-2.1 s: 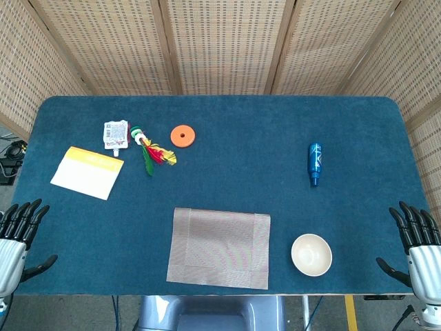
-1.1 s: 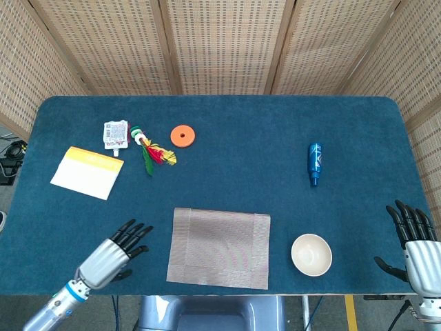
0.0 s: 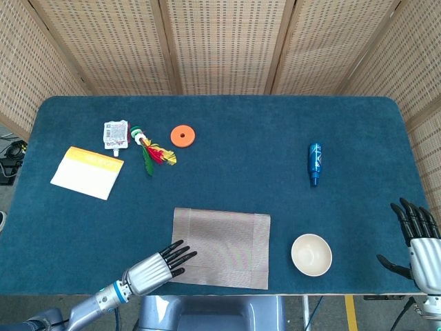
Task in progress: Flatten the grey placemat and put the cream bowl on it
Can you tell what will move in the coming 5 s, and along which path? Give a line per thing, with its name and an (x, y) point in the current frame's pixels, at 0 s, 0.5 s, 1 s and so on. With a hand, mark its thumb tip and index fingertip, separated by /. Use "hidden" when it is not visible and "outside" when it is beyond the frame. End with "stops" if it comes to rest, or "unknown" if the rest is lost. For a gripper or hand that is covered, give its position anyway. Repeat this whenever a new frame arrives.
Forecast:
grey placemat: (219, 248) (221, 247) (222, 246) (221, 245) (220, 236) (217, 216) (201, 207) stops
left robot hand: (174, 274)/(183, 270) (177, 273)/(186, 269) (179, 271)/(188, 267) (182, 256)/(189, 250) (181, 212)/(186, 203) (166, 164)/(169, 155) (137, 155)/(139, 140) (104, 175)/(101, 129) (65, 198)/(50, 148) (60, 210)/(47, 159) (61, 212)/(49, 161)
right robot hand: (378, 256)/(391, 205) (378, 256)/(392, 203) (378, 256)/(392, 203) (378, 255)/(393, 203) (380, 252)/(396, 201) (384, 250)/(400, 198) (381, 250)/(396, 199) (361, 255)/(362, 207) (310, 262)/(289, 226) (273, 254)/(252, 233) (255, 242)/(242, 232)

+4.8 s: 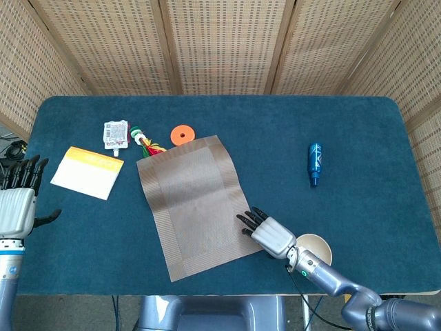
grey placemat: (198, 205) (198, 205) (198, 205) (198, 205) (212, 205) (227, 200) (248, 188) (268, 179) (274, 177) stops
left robot hand: (60, 211)/(48, 160) (62, 212)/(50, 161) (64, 214)/(54, 163) (65, 215)/(55, 163) (66, 215)/(57, 163) (66, 214)/(57, 163) (66, 213)/(57, 163) (67, 213)/(59, 164) (72, 214)/(65, 164) (86, 212)/(85, 163) (132, 206)/(146, 167)
right robot hand: (256, 243)/(243, 231) (252, 241)/(241, 232) (245, 235)/(236, 227) (248, 234)/(242, 226) (269, 217)/(263, 210) (283, 190)/(276, 182) (295, 164)/(290, 156) (308, 145)/(303, 137) (319, 151)/(307, 127) (333, 183)/(322, 140) (358, 227)/(362, 180)

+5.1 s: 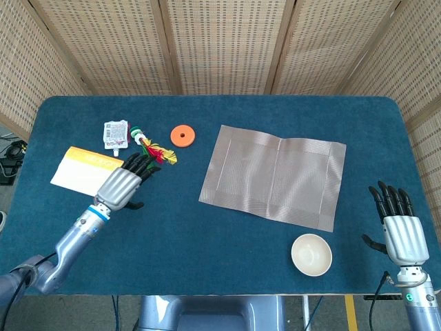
grey placemat: (274, 177) (274, 177) (274, 177) (274, 177) (274, 177) (274, 179) (256, 186) (229, 204) (213, 214) (202, 222) (196, 224)
orange disc: (183, 136) (183, 136) (183, 136) (183, 136) (183, 136) (183, 136) (181, 137) (175, 140) stops
colourful feather shuttlecock: (152, 150) (152, 150) (152, 150) (152, 150) (152, 150) (152, 150) (151, 150) (147, 151) (136, 156) stops
left robot hand: (143, 204)/(159, 168) (184, 201)/(200, 179) (196, 202)/(212, 183) (204, 201)/(218, 186) (207, 198)/(216, 188) (210, 194)/(216, 188) (193, 203)/(198, 197) (167, 224)/(171, 219) (154, 245)/(159, 241) (143, 256)/(149, 252) (136, 257)/(147, 248)
right robot hand: (363, 236)/(370, 188) (365, 239)/(376, 190) (367, 238)/(379, 189) (368, 238)/(380, 188) (367, 238)/(380, 189) (365, 239)/(378, 189) (364, 240)/(376, 191) (360, 242)/(371, 193) (357, 244)/(366, 195) stops

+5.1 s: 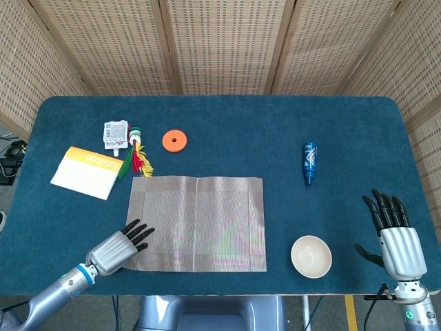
cream bowl: (311, 257) (311, 257) (311, 257) (311, 257) (306, 257) (286, 249) (265, 215) (215, 204) (202, 211) (209, 217) (209, 217)
left robot hand: (135, 257)/(147, 246) (110, 247)/(129, 204) (85, 224)/(84, 174) (80, 221)/(77, 171) (78, 220)/(74, 169) (76, 219)/(72, 168) (75, 219)/(70, 167) (74, 216)/(68, 164) (74, 215)/(68, 163) (74, 217)/(69, 165) (61, 234)/(51, 183)
right robot hand: (356, 246)/(363, 197) (359, 249)/(366, 201) (350, 266)/(344, 224) (328, 289)/(308, 255) (318, 282)/(302, 257) (306, 261)/(302, 254) (284, 230)/(280, 223) (232, 217)/(229, 211) (226, 223)/(217, 213) (262, 230)/(232, 197) (345, 228)/(340, 180)

